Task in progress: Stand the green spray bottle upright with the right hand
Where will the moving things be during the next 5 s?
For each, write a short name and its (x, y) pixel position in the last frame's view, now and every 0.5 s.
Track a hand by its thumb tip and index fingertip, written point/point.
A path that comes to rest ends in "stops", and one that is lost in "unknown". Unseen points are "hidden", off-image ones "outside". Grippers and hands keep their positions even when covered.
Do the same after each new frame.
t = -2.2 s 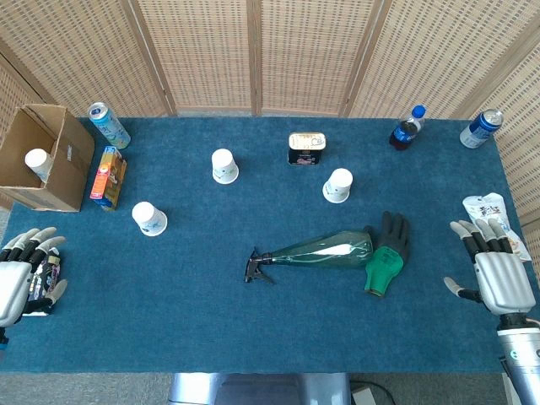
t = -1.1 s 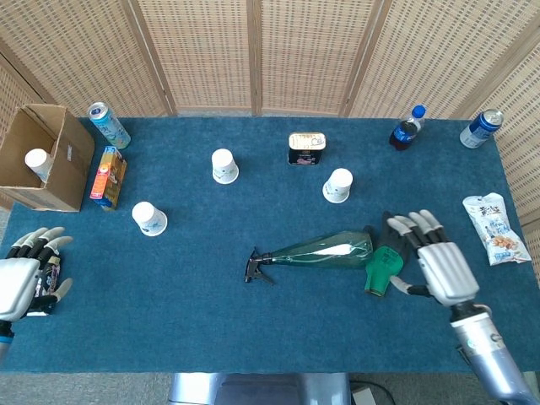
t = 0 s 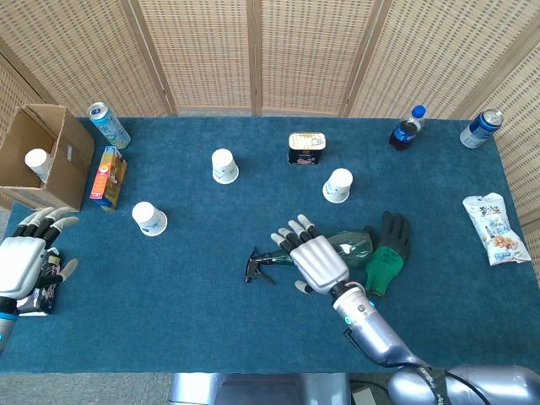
green spray bottle: (319, 253) (319, 253) (319, 253) (319, 253) (320, 257) (318, 259) (307, 249) (302, 231) (304, 221) (305, 215) (314, 215)
right robot hand: (296, 283)/(273, 235) (286, 282)/(262, 238) (294, 280)/(273, 237) (297, 278)/(277, 241) (295, 277)/(277, 243) (288, 273)/(275, 240) (278, 260)/(272, 226) (281, 233)/(285, 201) (286, 217)/(294, 184) (291, 212)/(303, 180) (305, 214)/(318, 184)

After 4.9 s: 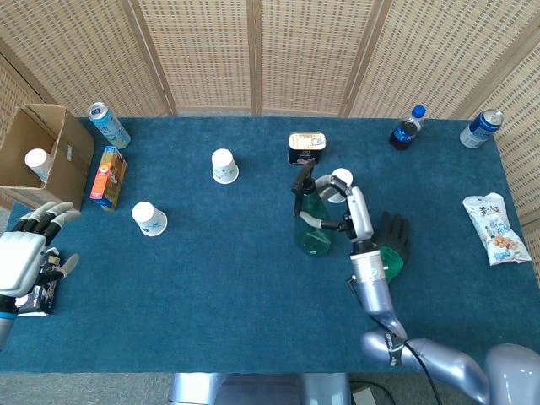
green spray bottle: (311, 214) (327, 218) (335, 220) (335, 221) (334, 222) (336, 224) stops
left robot hand: (77, 256)/(80, 213) (80, 256)/(84, 213) (83, 257)/(87, 214) (81, 258)/(84, 216) (81, 259)/(85, 216) (84, 259)/(89, 217) (86, 260)/(91, 218) (89, 261)/(94, 219) (91, 261)/(96, 219) (92, 262)/(98, 219) (94, 260)/(99, 214)
right robot hand: (301, 213)/(314, 183) (321, 216)/(334, 188) (332, 219)/(346, 189) (334, 220)/(349, 190) (333, 222)/(348, 191) (334, 224)/(348, 193) (335, 224)/(346, 193) (335, 224)/(343, 193) (336, 225)/(342, 191) (339, 224)/(344, 188) (348, 229)/(347, 190)

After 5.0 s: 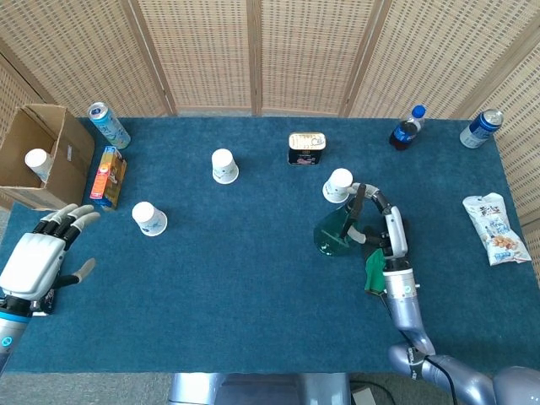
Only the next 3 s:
left robot hand: (94, 260)/(99, 214) (90, 258)/(93, 208) (89, 257)/(91, 207) (88, 259)/(89, 207) (84, 266)/(86, 215) (76, 279)/(79, 231) (70, 288)/(73, 244)
right robot hand: (348, 229)/(347, 190) (350, 227)/(348, 190) (358, 226)/(358, 191) (370, 231)/(371, 197) (392, 234)/(396, 199) (426, 235)/(434, 202) (441, 239)/(451, 208)

